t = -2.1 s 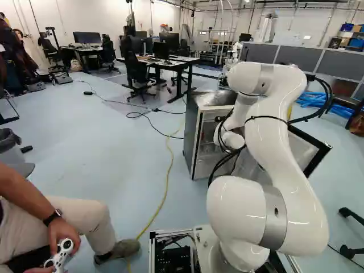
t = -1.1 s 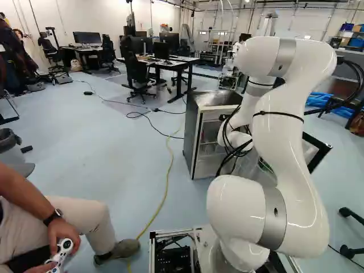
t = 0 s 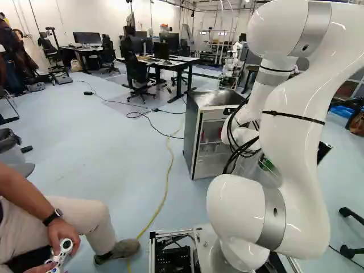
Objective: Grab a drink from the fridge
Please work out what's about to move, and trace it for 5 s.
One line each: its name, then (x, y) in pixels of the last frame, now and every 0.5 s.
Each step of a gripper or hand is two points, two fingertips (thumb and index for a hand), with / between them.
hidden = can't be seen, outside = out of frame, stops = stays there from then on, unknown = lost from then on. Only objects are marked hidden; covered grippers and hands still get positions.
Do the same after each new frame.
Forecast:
robot's right gripper: (223, 128)/(231, 129) (224, 125)/(232, 126) (225, 124)/(233, 124) (225, 120)/(233, 120) (226, 114)/(233, 114) (226, 108)/(233, 108) (226, 104)/(233, 104) (225, 100)/(233, 100) (225, 97)/(232, 97) (223, 96)/(231, 95) (222, 94)/(229, 94)

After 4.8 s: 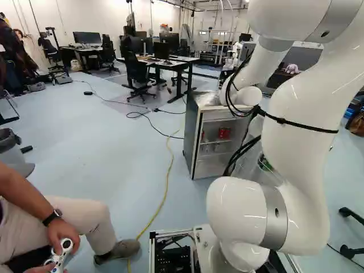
hand on the left: (55, 264)/(68, 271) (55, 264)/(68, 271) (55, 264)/(68, 271) (55, 264)/(68, 271) (53, 266)/(68, 271) (45, 271)/(67, 271) (44, 271)/(67, 271) (44, 271)/(67, 271) (44, 271)/(67, 271) (45, 271)/(67, 271) (47, 271)/(67, 271)
hand on the right: (59, 254)/(72, 254) (59, 254)/(72, 254) (59, 254)/(72, 254) (59, 254)/(72, 254) (59, 254)/(72, 254) (57, 254)/(72, 254) (57, 254)/(72, 254) (56, 254)/(72, 253) (54, 254)/(72, 253) (53, 254)/(72, 253) (52, 256)/(72, 253)
robot's right gripper: (222, 95)/(230, 94) (221, 93)/(228, 93) (220, 93)/(227, 92) (220, 93)/(227, 93) (219, 93)/(226, 93) (219, 94)/(226, 94) (216, 94)/(230, 93) (214, 94)/(233, 94) (214, 95)/(233, 95) (214, 96)/(234, 96) (217, 98)/(237, 99)

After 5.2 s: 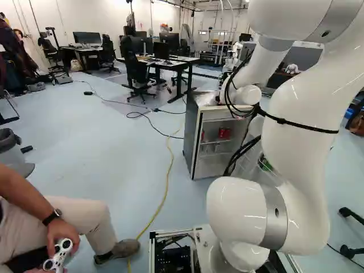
hand on the left: (48, 271)/(67, 271) (50, 268)/(67, 271) (53, 265)/(67, 270) (55, 262)/(68, 270) (54, 262)/(68, 270) stops
robot's right gripper: (219, 99)/(240, 100) (227, 101)/(249, 102) (236, 103)/(260, 104) (247, 99)/(272, 102) (259, 98)/(285, 102) (270, 102)/(299, 107) (281, 106)/(311, 113) (288, 109)/(318, 119) (291, 116)/(320, 128) (295, 116)/(324, 128) (297, 117)/(325, 128)

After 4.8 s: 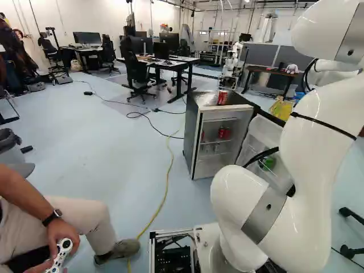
robot's right gripper: (296, 116)/(325, 128) (297, 117)/(325, 128) (299, 118)/(325, 129) (301, 120)/(327, 132) (300, 123)/(326, 135) (297, 128)/(322, 140) (295, 131)/(320, 143) (295, 132)/(320, 145) (294, 134)/(319, 148) (292, 136)/(318, 150) (290, 138)/(316, 153)

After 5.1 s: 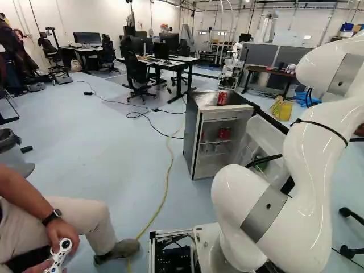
black mini fridge door: (270, 159) (265, 160) (260, 161) (254, 161) (248, 161) (244, 160) (240, 159) (236, 158) (232, 157) (228, 155) (226, 154)
robot's right gripper: (289, 139)/(316, 153) (284, 140)/(311, 155) (279, 141)/(306, 156) (272, 143)/(299, 157) (264, 143)/(290, 158) (257, 144)/(284, 157) (251, 144)/(278, 155) (245, 142)/(271, 151) (239, 138)/(264, 145) (234, 133)/(258, 137) (229, 129)/(252, 132)

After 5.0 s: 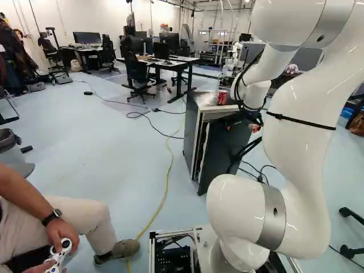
black mini fridge door: (226, 154) (225, 152) (224, 151) (224, 149) (224, 148) stops
robot's right gripper: (229, 129)/(252, 132) (225, 128)/(247, 130) (221, 127)/(243, 129) (218, 125)/(240, 127) (216, 124)/(237, 125) (214, 123)/(234, 123) (213, 121)/(233, 122) (212, 121)/(232, 122) (213, 123)/(234, 124) (214, 120)/(235, 121) (215, 114)/(237, 115)

